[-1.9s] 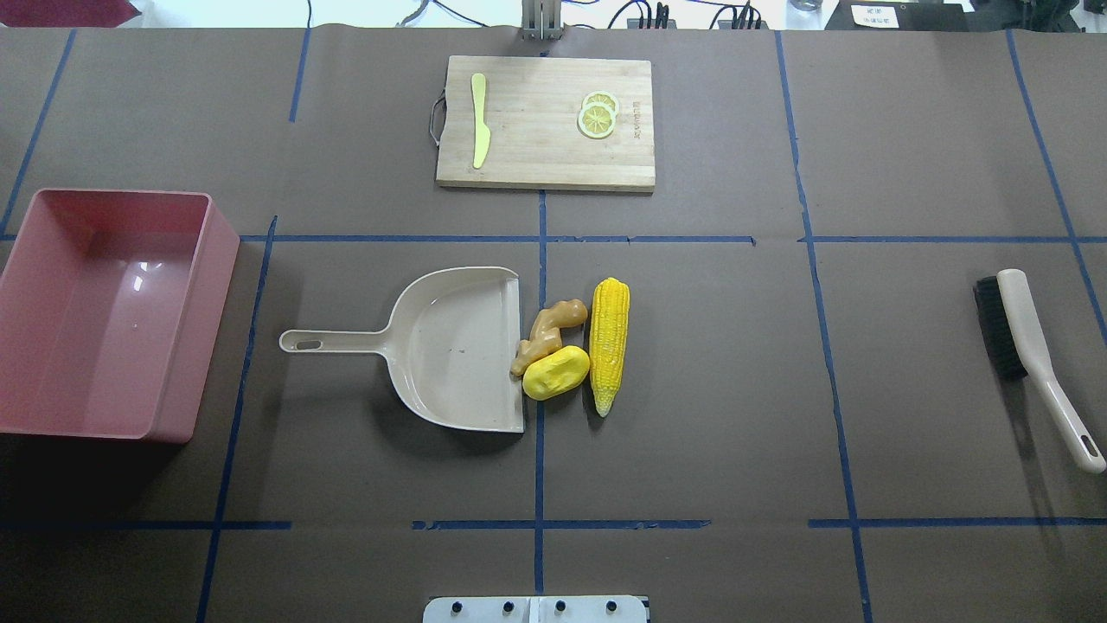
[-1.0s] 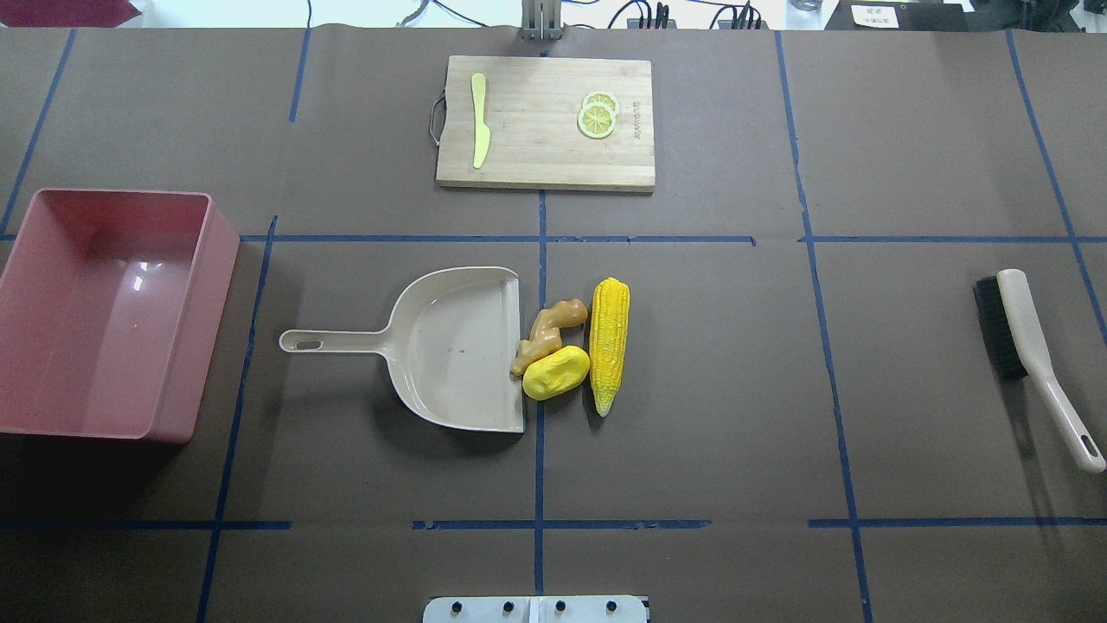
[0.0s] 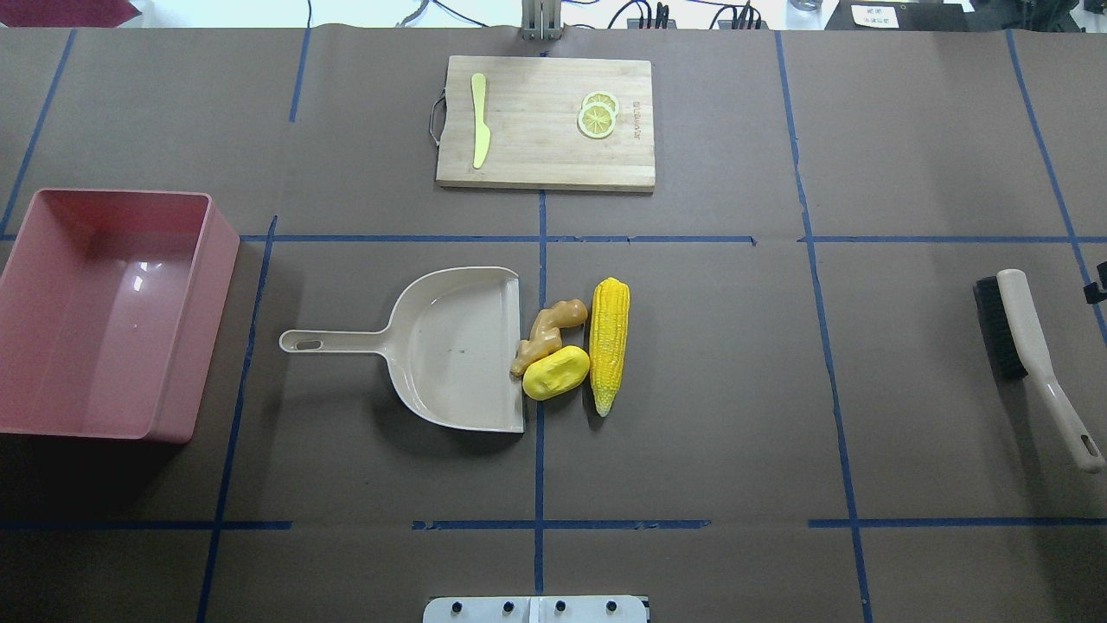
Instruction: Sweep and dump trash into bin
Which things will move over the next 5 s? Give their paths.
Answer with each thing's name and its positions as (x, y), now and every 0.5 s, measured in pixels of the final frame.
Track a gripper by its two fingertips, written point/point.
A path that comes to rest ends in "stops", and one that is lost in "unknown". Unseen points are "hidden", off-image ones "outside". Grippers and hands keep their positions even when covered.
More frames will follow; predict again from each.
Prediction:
beige brush with black bristles: (1031, 356) (1031, 356) (1031, 356) (1031, 356) (1029, 356) (1025, 356) (991, 349) (944, 339) (901, 331) (876, 332) (850, 334)
robot's left gripper: outside (73, 222)/(118, 248) (212, 224)/(248, 258) (263, 235)/(297, 273) (287, 229)/(323, 272) (296, 230)/(331, 274) (313, 241)/(346, 287) (321, 256)/(336, 315) (326, 276)/(333, 341) (325, 296)/(328, 363) (336, 334)/(333, 401)
robot's right gripper: (1075, 302)/outside (1017, 364)/(1084, 370) (1018, 410)/(1089, 414) (1022, 429)/(1091, 432) (1008, 432)/(1068, 434) (1028, 435)/(1052, 436) (1016, 429)/(1035, 429) (951, 420)/(969, 418) (918, 414)/(936, 411) (894, 413)/(911, 409) (870, 418)/(887, 414)

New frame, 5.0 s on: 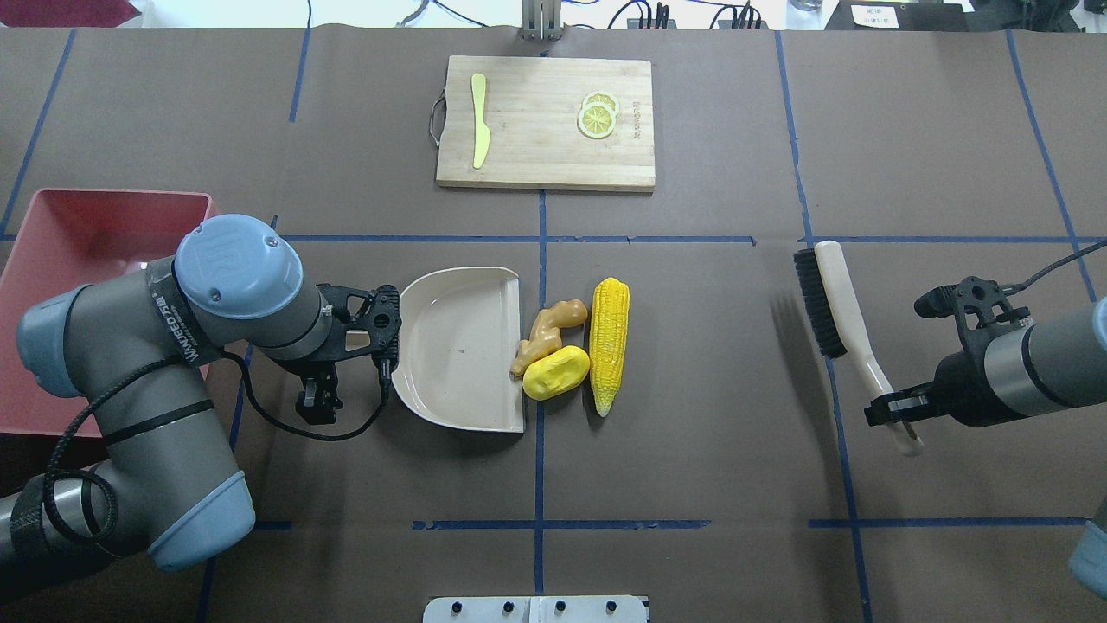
beige dustpan: (439, 348) (439, 348) (439, 348) (439, 348) (439, 348) (439, 347) (440, 344) (445, 338) (456, 331) (473, 321) (486, 318)
beige brush with black bristles: (849, 334) (833, 340) (820, 346) (794, 357) (761, 373) (728, 381) (696, 383) (666, 387) (645, 390) (629, 391) (594, 385)
yellow corn cob: (609, 343) (609, 343) (609, 343) (609, 343) (609, 343) (609, 343) (608, 343) (604, 344) (598, 343) (586, 340) (551, 336)
tan ginger root: (547, 334) (547, 334) (547, 334) (547, 334) (547, 334) (547, 334) (546, 334) (543, 335) (540, 333) (530, 327) (491, 312)
yellow potato: (555, 372) (555, 372) (555, 372) (555, 372) (555, 372) (555, 372) (555, 372) (555, 372) (553, 370) (543, 366) (511, 357)
robot's left gripper: (336, 334)/(333, 401) (346, 329)/(338, 395) (350, 316)/(343, 382) (355, 317)/(348, 378) (353, 330)/(349, 367) (352, 331)/(349, 354) (350, 329)/(348, 352) (355, 325)/(353, 348) (370, 318)/(369, 340) (390, 313)/(391, 335) (402, 317)/(403, 339)
robot's right gripper: (869, 418)/(886, 414) (845, 424)/(862, 421) (839, 427)/(856, 424) (811, 438)/(829, 434) (777, 456)/(795, 453) (736, 464)/(754, 462) (706, 467)/(724, 464) (670, 473)/(689, 471) (645, 479)/(664, 477) (614, 479)/(633, 477) (581, 474)/(600, 473)

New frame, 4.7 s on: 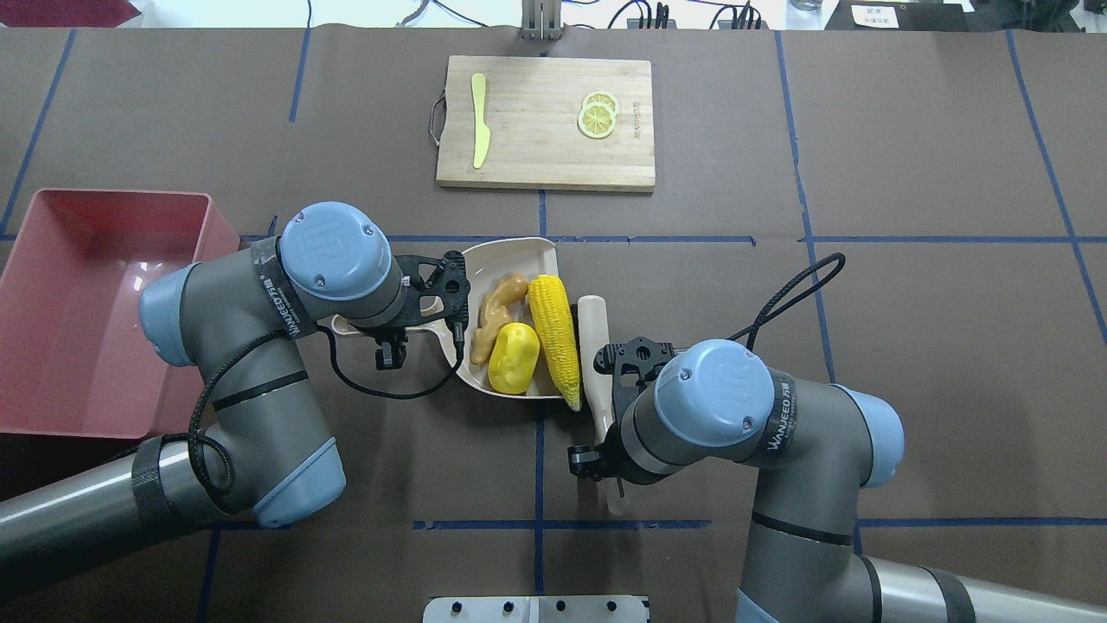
beige dustpan: (484, 318) (487, 317) (489, 315) (490, 309) (478, 277) (411, 198) (290, 145) (131, 139) (23, 193) (7, 217) (0, 238)
beige brush with black bristles: (597, 391) (591, 380) (586, 369) (602, 353) (656, 328) (733, 303) (773, 288) (798, 279) (813, 277) stops
yellow corn cob: (555, 337) (547, 335) (538, 333) (536, 325) (526, 289) (468, 203) (352, 145) (193, 137) (62, 204) (104, 253) (161, 301)
tan ginger root: (495, 315) (488, 310) (481, 304) (479, 297) (468, 268) (404, 198) (282, 150) (126, 141) (9, 179) (38, 226) (78, 274)
yellow potato: (514, 358) (508, 357) (503, 355) (503, 348) (494, 316) (436, 238) (319, 185) (158, 180) (21, 238) (43, 286) (79, 334)
robot's left gripper: (397, 316)/(398, 338) (404, 316)/(405, 339) (406, 315)/(407, 337) (405, 314)/(407, 336) (398, 297)/(401, 319) (336, 224)/(342, 246) (213, 180)/(221, 203) (36, 183)/(43, 207) outside outside outside
robot's right gripper: (596, 477)/(616, 475) (574, 471)/(593, 470) (577, 460)/(596, 459) (581, 446)/(601, 445) (629, 431)/(651, 430) (726, 396)/(748, 398) (756, 380)/(778, 382) (785, 372)/(806, 373) (804, 369)/(825, 369) stops

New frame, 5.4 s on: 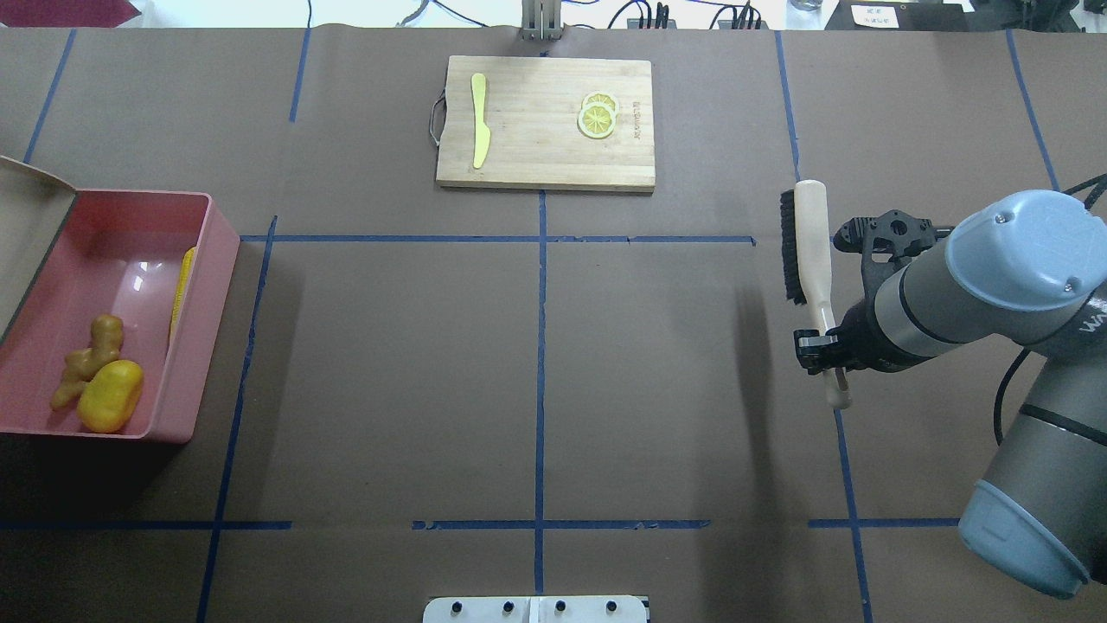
beige dustpan: (0, 242) (56, 227) (209, 253) (364, 293) (419, 337) (436, 361) stops
beige brush with black bristles: (813, 277) (802, 271) (793, 273) (786, 275) (782, 273) (780, 272) (789, 267) (826, 264) (898, 284) (979, 319) (1037, 351)
robot's left gripper: outside outside (101, 207)/(98, 233) (266, 283)/(263, 307) (344, 334)/(341, 358) (357, 336)/(353, 367) (355, 298)/(351, 355) (250, 206)/(259, 277) (28, 183)/(65, 244) outside outside
robot's right gripper: (806, 368)/(827, 368) (796, 364)/(818, 364) (787, 367)/(808, 366) (781, 367)/(802, 366) (775, 364)/(796, 363) (774, 363)/(795, 362) (775, 362)/(796, 362) (815, 352)/(836, 353) (910, 380)/(932, 380) (1009, 411)/(1029, 413) (1048, 430)/(1069, 432)

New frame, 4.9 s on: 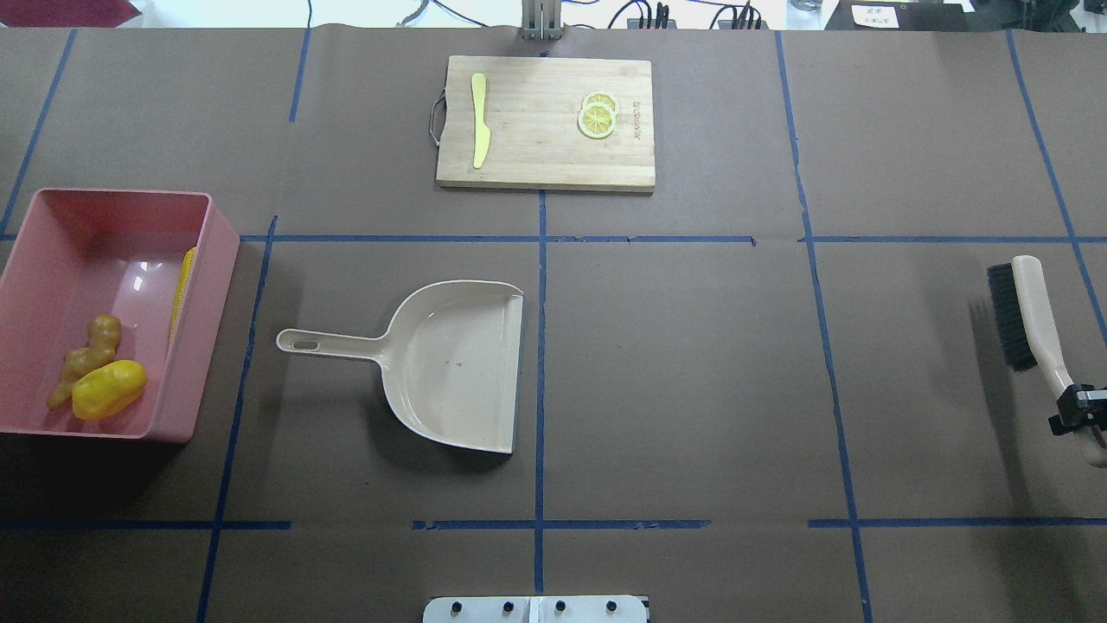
beige brush with black bristles: (1040, 346) (1030, 366) (1024, 379) stops
robot's right gripper: (1042, 425)/(1062, 426) (1047, 448)/(1067, 449) (1038, 460)/(1058, 459) (1033, 460)/(1060, 460) (1039, 413)/(1102, 416) outside outside outside outside outside outside

